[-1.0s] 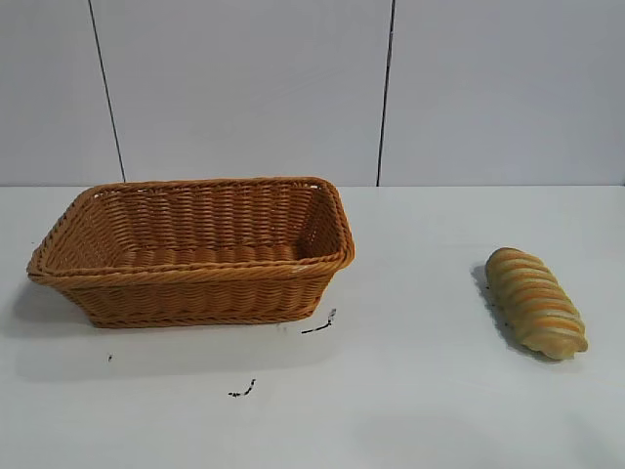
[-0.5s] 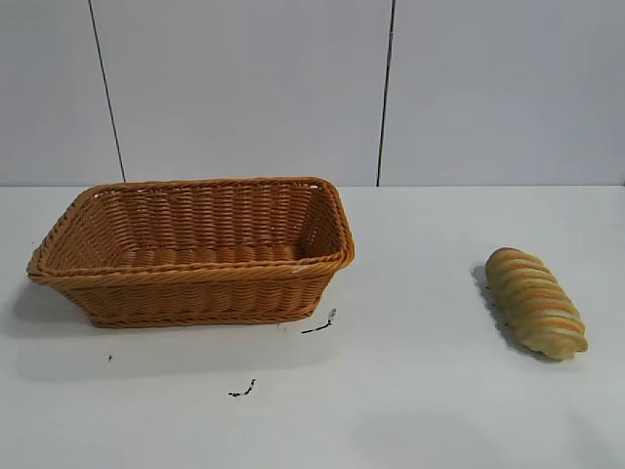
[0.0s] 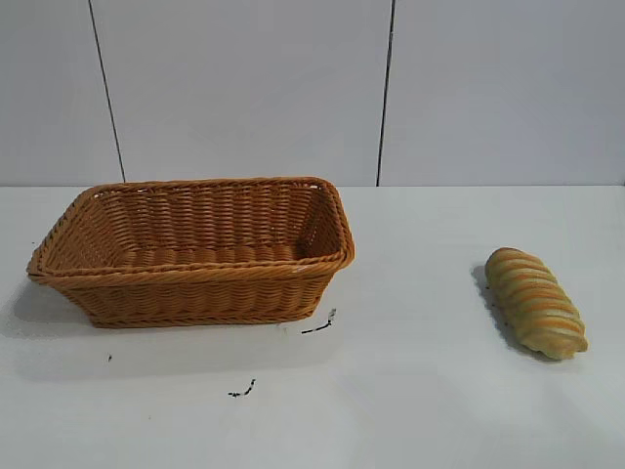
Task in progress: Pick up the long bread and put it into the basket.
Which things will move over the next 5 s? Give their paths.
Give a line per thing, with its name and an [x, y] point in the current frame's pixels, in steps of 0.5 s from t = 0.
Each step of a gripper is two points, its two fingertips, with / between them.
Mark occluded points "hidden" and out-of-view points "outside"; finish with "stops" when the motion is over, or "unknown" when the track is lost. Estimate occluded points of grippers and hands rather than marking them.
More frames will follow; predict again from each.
long ridged bread: [535, 303] [535, 303] [535, 303] [535, 303] [535, 303] [535, 303] [539, 302] [539, 244] [499, 111] [337, 85] [198, 144]
black robot gripper: outside outside outside [501, 254]/[599, 250] [486, 294]/[579, 290] [489, 303]/[571, 298] [510, 308]/[563, 298] [520, 251]/[555, 237] [479, 119]/[517, 104] [323, 97]/[353, 80] [191, 162]/[210, 147]

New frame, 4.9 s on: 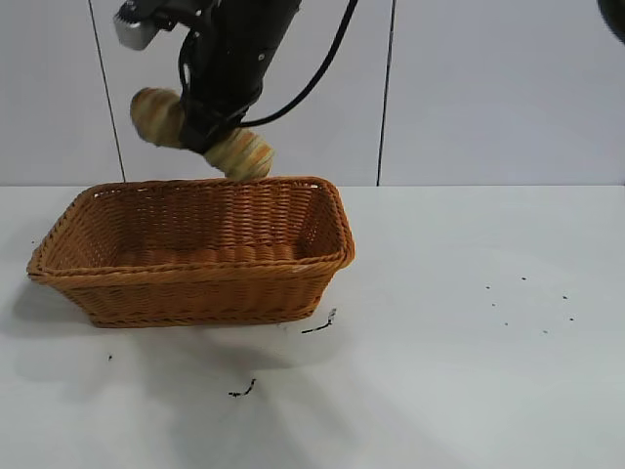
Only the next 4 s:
long ridged bread: [200, 134] [188, 196] [171, 243] [161, 261] [158, 268] stops
black robot gripper: [192, 151]/[212, 137] [181, 215]/[200, 201] [167, 226]/[192, 208] [236, 185]/[278, 169] [361, 137]/[425, 131] [452, 102]/[532, 102] [526, 86]/[593, 86] outside outside

